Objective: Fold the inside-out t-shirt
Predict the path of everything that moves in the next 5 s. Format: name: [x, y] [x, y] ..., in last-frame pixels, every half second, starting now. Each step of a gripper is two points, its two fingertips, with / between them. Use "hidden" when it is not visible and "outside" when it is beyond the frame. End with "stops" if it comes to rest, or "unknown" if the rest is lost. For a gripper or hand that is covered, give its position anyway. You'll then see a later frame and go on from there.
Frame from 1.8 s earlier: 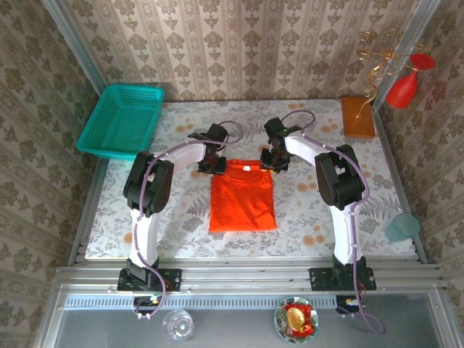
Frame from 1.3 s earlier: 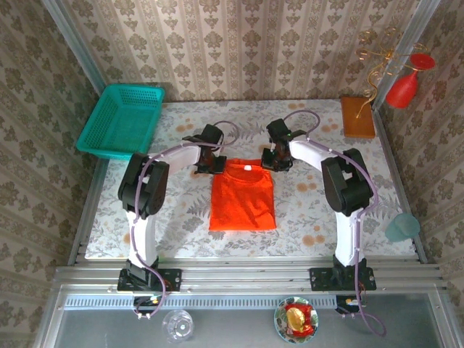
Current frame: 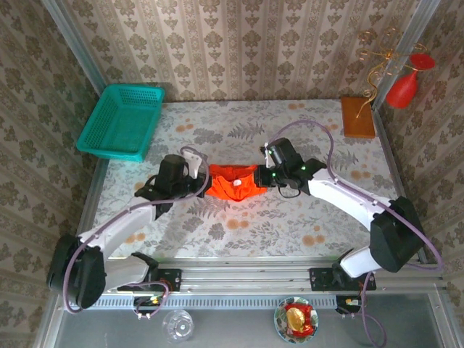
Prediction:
orange t-shirt: [234, 181] [231, 176] [237, 171] [236, 173] [234, 167] [235, 165] [231, 202] [232, 205] [233, 205] stops
robot's left gripper: [211, 177]/[211, 177] [202, 171]/[202, 171] [213, 159]/[213, 159] [213, 164]/[213, 164] [209, 156]/[209, 156] [211, 155]/[212, 155] [214, 168]/[218, 169] [214, 160]/[221, 162] [219, 159]/[220, 159] [242, 167]/[242, 167] [242, 176]/[242, 176]
robot's right gripper: [256, 177]/[256, 177] [258, 171]/[258, 171] [266, 172]/[266, 172] [265, 173]/[265, 173] [260, 160]/[260, 160] [262, 167]/[262, 167] [259, 210]/[263, 211] [246, 187]/[253, 185] [231, 192]/[237, 190] [233, 198]/[238, 196] [239, 200]/[239, 200]

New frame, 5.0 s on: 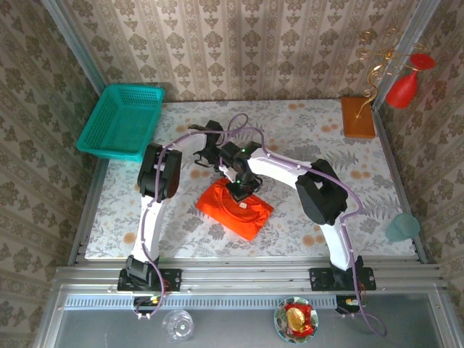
orange t-shirt: [234, 208] [240, 209] [240, 204] [239, 202] [239, 202] [238, 201] [238, 200] [240, 197] stops
robot's left gripper: [242, 176]/[242, 176] [241, 181]/[241, 181] [239, 183]/[239, 183] [217, 161]/[219, 161] [216, 173]/[223, 174] [218, 180]/[220, 181] [213, 174]/[214, 174] [205, 180]/[205, 180] [232, 180]/[232, 180] [227, 190]/[227, 190] [227, 190]/[227, 190]
robot's right gripper: [239, 200]/[239, 200] [246, 196]/[246, 196] [243, 184]/[243, 184] [246, 190]/[254, 184] [268, 199]/[279, 198] [270, 199]/[280, 202] [274, 197]/[274, 197] [273, 184]/[274, 185] [270, 187]/[279, 189] [264, 192]/[271, 195] [260, 190]/[261, 190]

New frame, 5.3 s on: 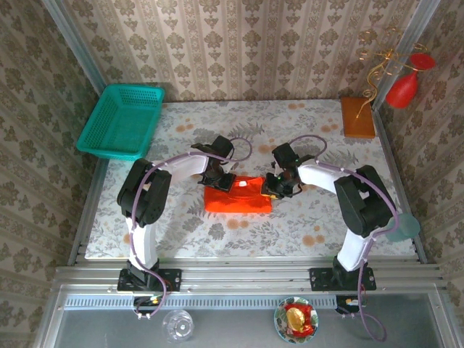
orange t-shirt: [238, 195] [244, 194] [250, 192] [257, 191] [299, 173] [340, 154] [350, 152] stops
robot's left gripper: [227, 190]/[227, 190] [227, 190]/[227, 190] [227, 190]/[227, 190] [215, 168]/[221, 169] [201, 180]/[207, 180] [192, 183]/[198, 182] [188, 182]/[196, 181] [165, 180]/[189, 178] [132, 178]/[159, 176] [136, 172]/[161, 170] [142, 162]/[167, 162]
robot's right gripper: [264, 194]/[269, 195] [268, 191]/[276, 193] [264, 193]/[270, 194] [283, 184]/[284, 184] [334, 156]/[334, 155] [375, 144]/[375, 144] [373, 148]/[383, 147] [341, 150]/[367, 154] [320, 170]/[345, 176] [310, 162]/[335, 162] [310, 161]/[335, 161]

